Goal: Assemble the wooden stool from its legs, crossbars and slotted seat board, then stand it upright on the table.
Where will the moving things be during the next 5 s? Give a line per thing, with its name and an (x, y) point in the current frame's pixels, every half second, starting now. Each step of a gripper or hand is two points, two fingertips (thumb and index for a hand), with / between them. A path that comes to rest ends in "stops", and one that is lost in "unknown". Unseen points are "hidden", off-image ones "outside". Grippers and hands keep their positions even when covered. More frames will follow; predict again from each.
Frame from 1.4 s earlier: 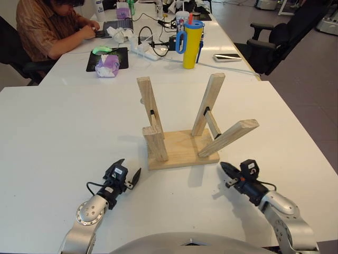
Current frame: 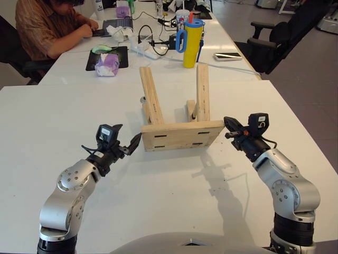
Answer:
wooden stool: (179, 117) (176, 118) (174, 118) (160, 109) (138, 94) (116, 79) (107, 75) (106, 78) (105, 78) (100, 73) (99, 70)
left gripper: (123, 124)/(142, 133) (127, 127)/(143, 140) (132, 130)/(145, 147) (120, 117)/(130, 132) (97, 93)/(105, 102) (73, 68)/(79, 72) (63, 72)/(68, 72) (63, 94)/(66, 93) (130, 125)/(139, 129) (90, 108)/(101, 114) (91, 94)/(107, 97)
right gripper: (224, 119)/(226, 116) (225, 123)/(227, 121) (227, 128)/(228, 126) (221, 132)/(222, 130) (210, 136)/(211, 134) (199, 139)/(200, 138) (195, 141)/(196, 139) (195, 141)/(196, 139) (194, 140)/(196, 138) (189, 140)/(191, 138) (192, 117)/(194, 115)

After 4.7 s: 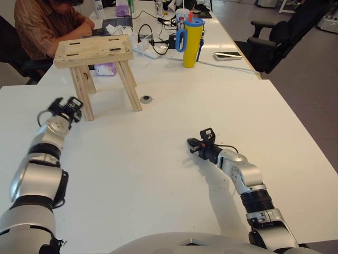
left gripper: (70, 99)/(82, 105) (105, 91)/(124, 92) (114, 78)/(134, 78) (122, 77)/(141, 78) (126, 77)/(145, 79) (128, 77)/(147, 79) (127, 76)/(146, 78) (126, 76)/(145, 78) (125, 77)/(144, 78) (127, 79)/(145, 81) (127, 82)/(146, 84)
right gripper: (187, 140)/(189, 138) (195, 102)/(197, 100) (196, 88)/(198, 87) (201, 91)/(203, 89) (203, 92)/(205, 90) (203, 92)/(205, 90) (200, 92)/(201, 90) stops
human hand on the left: (90, 29)/(93, 32) (92, 29)/(95, 32) (90, 29)/(93, 32) (90, 29)/(93, 32) (90, 29)/(93, 32) (90, 29)/(93, 32) (92, 28)/(94, 31) (86, 18)/(88, 15) (86, 37)/(92, 36) (77, 40)/(82, 39) (77, 41)/(82, 40)
human hand on the right: (89, 26)/(92, 29) (92, 25)/(95, 29) (90, 25)/(92, 29) (90, 25)/(92, 29) (90, 25)/(92, 29) (90, 25)/(92, 29) (90, 25)/(93, 28) (88, 26)/(92, 29) (87, 26)/(95, 25) (92, 26)/(100, 24) (94, 25)/(101, 24)

